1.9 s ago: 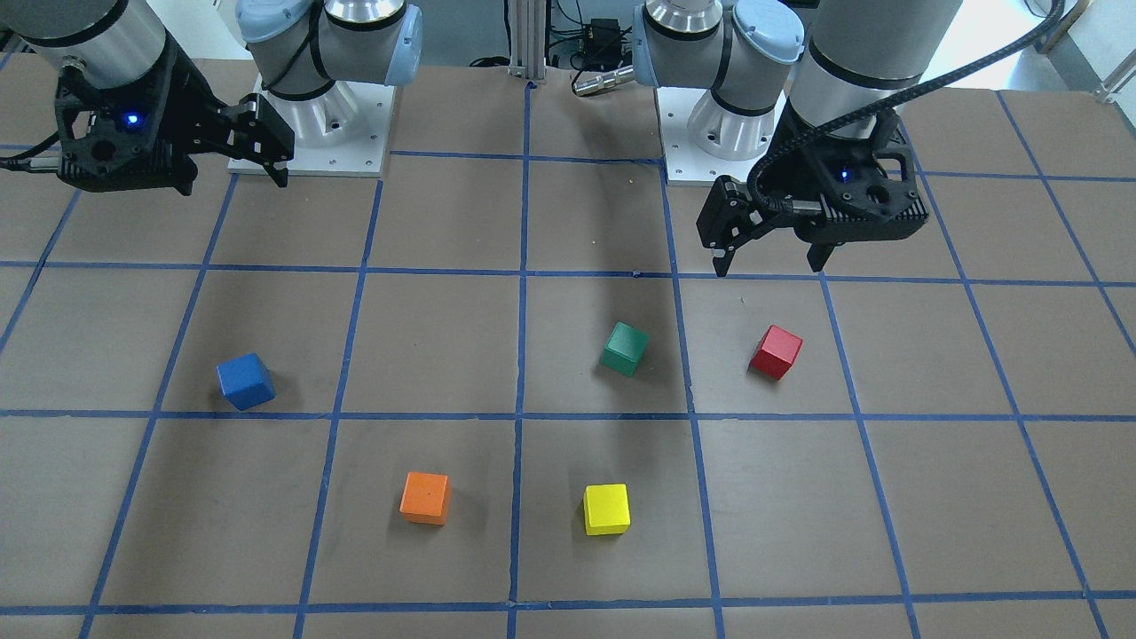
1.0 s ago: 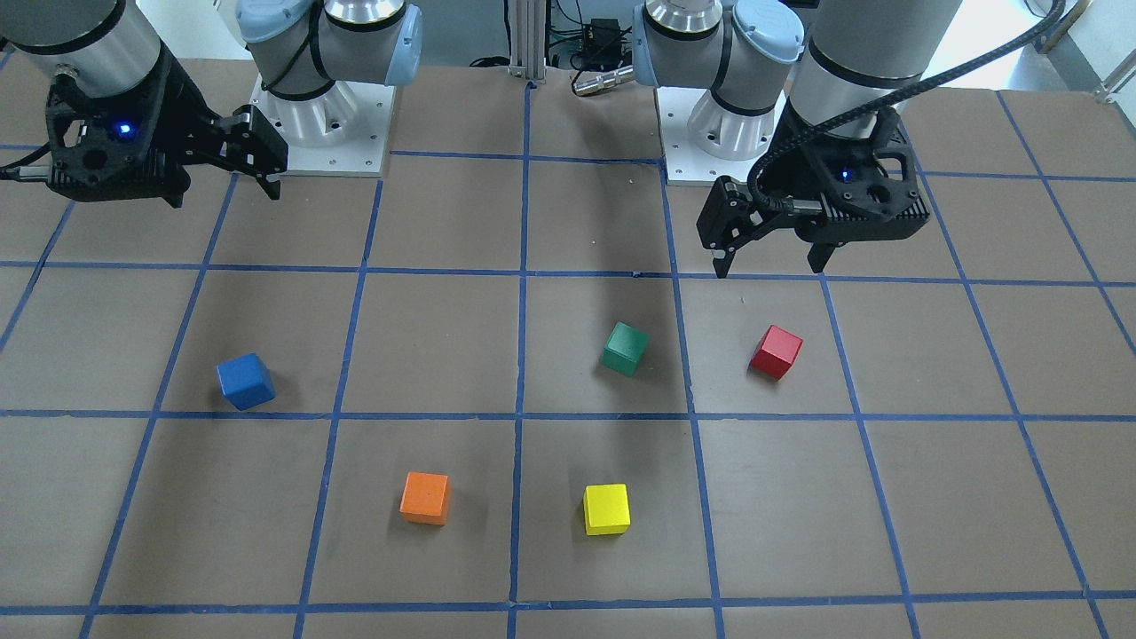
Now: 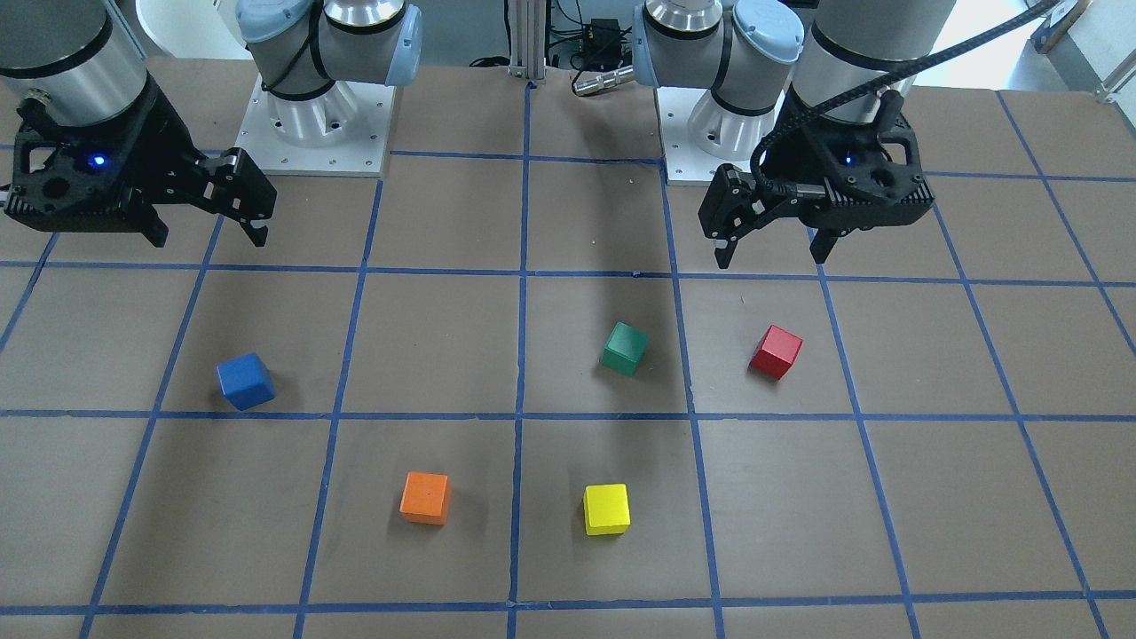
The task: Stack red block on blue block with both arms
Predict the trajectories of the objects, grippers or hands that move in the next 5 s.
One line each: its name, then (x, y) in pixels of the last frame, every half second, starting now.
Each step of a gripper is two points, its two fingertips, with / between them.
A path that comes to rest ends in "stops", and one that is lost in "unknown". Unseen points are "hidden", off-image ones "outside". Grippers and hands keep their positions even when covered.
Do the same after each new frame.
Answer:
robot's left gripper: (810, 259)/(723, 264) (811, 255)/(724, 260) (815, 257)/(728, 262) (817, 259)/(729, 265) (829, 254)/(743, 259) (856, 293)/(778, 297) (836, 312)/(763, 312) (824, 320)/(759, 315) (829, 326)/(764, 318) (822, 336)/(760, 320) (814, 337)/(755, 320)
robot's right gripper: (260, 239)/(167, 239) (248, 260)/(153, 260) (235, 273)/(138, 271) (245, 263)/(149, 264) (244, 215)/(146, 216) (256, 252)/(166, 252) (255, 247)/(165, 247) (255, 235)/(165, 233) (253, 209)/(162, 203) (263, 174)/(174, 168) (267, 178)/(178, 173)

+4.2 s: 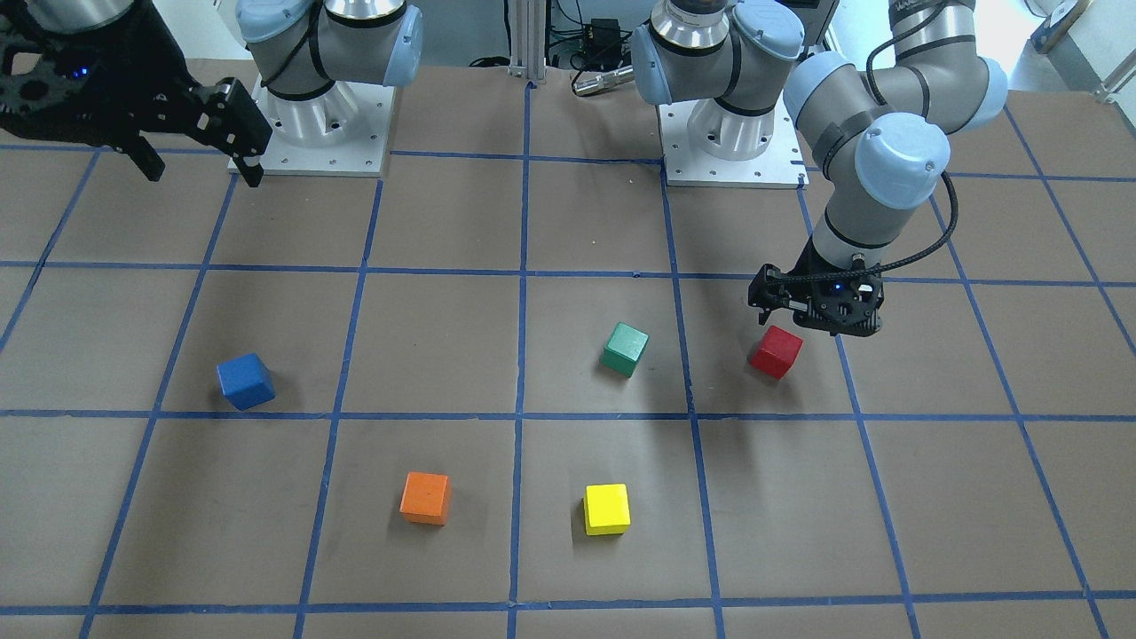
red block: (776, 351) (776, 351) (776, 351) (776, 352) (778, 353) (780, 359) (763, 367) (680, 374) (596, 381) (537, 391) (527, 409)
robot's left gripper: (828, 331)/(764, 320) (819, 338)/(758, 321) (819, 342)/(759, 325) (815, 350)/(757, 332) (798, 354)/(758, 341) (801, 355)/(766, 345) (793, 364)/(752, 356) (709, 349)/(661, 341) (604, 371)/(559, 365) (556, 402)/(513, 398) (539, 427)/(498, 424)
robot's right gripper: (255, 183)/(164, 177) (265, 177)/(176, 171) (268, 179)/(179, 173) (268, 178)/(180, 172) (268, 178)/(180, 172) (262, 178)/(173, 173) (248, 179)/(157, 171) (243, 180)/(151, 170) (243, 180)/(152, 170) (250, 192)/(161, 183) (235, 202)/(150, 189)

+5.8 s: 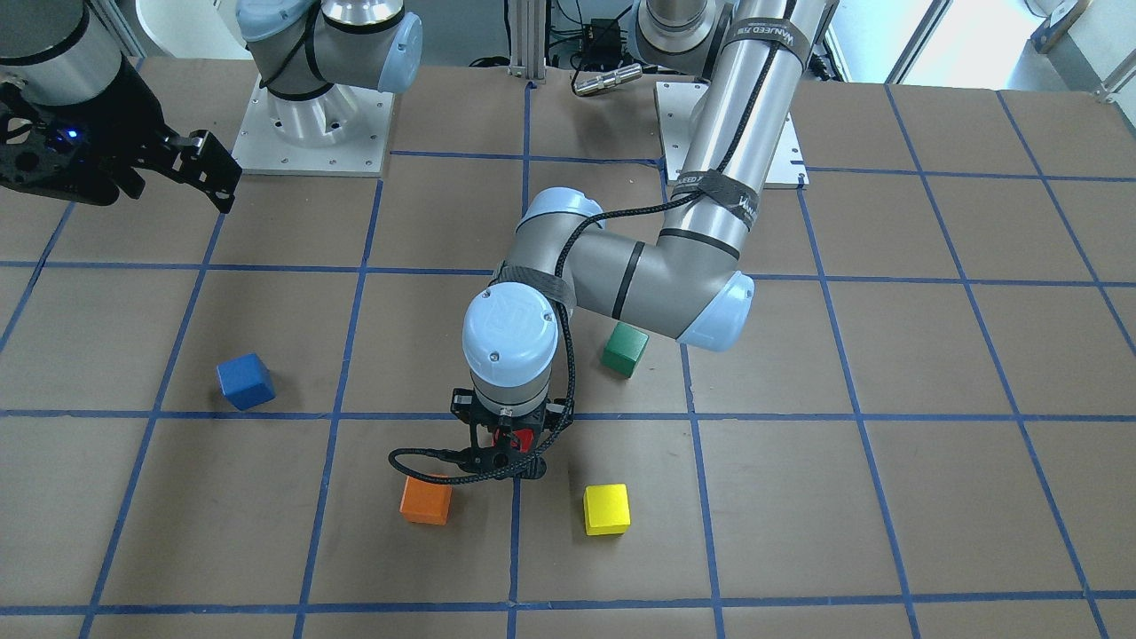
robot's left gripper: (535, 430)/(496, 426) (539, 423)/(489, 418) (581, 410)/(509, 404) (685, 366)/(609, 359) (758, 305)/(679, 304) (781, 280)/(699, 281) (781, 279)/(700, 279) (792, 286)/(710, 288) stops
robot's right gripper: (226, 206)/(143, 192) (221, 212)/(137, 198) (212, 230)/(127, 216) (241, 294)/(152, 284) (336, 351)/(246, 354) (433, 396)/(351, 409) (498, 431)/(425, 450) (530, 429)/(464, 450) (544, 418)/(480, 439) (542, 414)/(479, 435) (541, 415)/(493, 431)

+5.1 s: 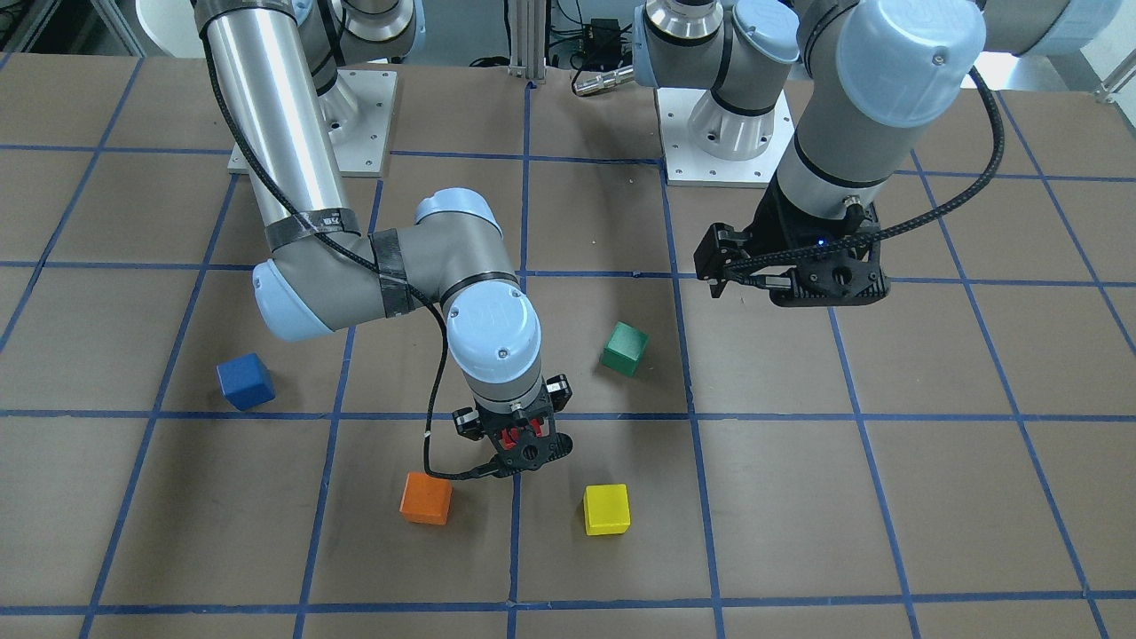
red block: (517, 430) (433, 412) (350, 395) (254, 377) (184, 366) (197, 375) (209, 381) (216, 378) (222, 375) stops
robot's right gripper: (539, 416)/(496, 431) (512, 421)/(474, 433) (377, 388)/(330, 391) (253, 362)/(205, 364) (201, 357)/(156, 365) (216, 369)/(173, 378) (229, 369)/(186, 381) (235, 366)/(193, 379) (242, 360)/(201, 373) (247, 357)/(201, 372) (240, 350)/(167, 372)

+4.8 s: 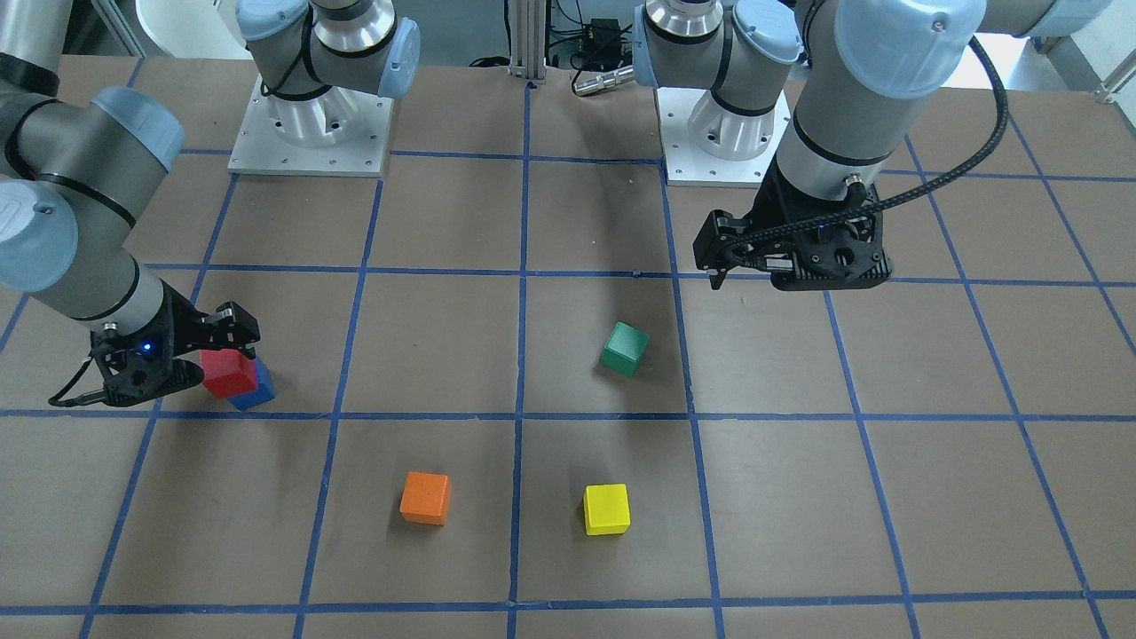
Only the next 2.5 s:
robot's right gripper: (248, 355)/(188, 374) (211, 325)/(130, 341) (200, 257)/(114, 246) (295, 234)/(211, 218) (303, 229)/(221, 215) (300, 229)/(219, 214)

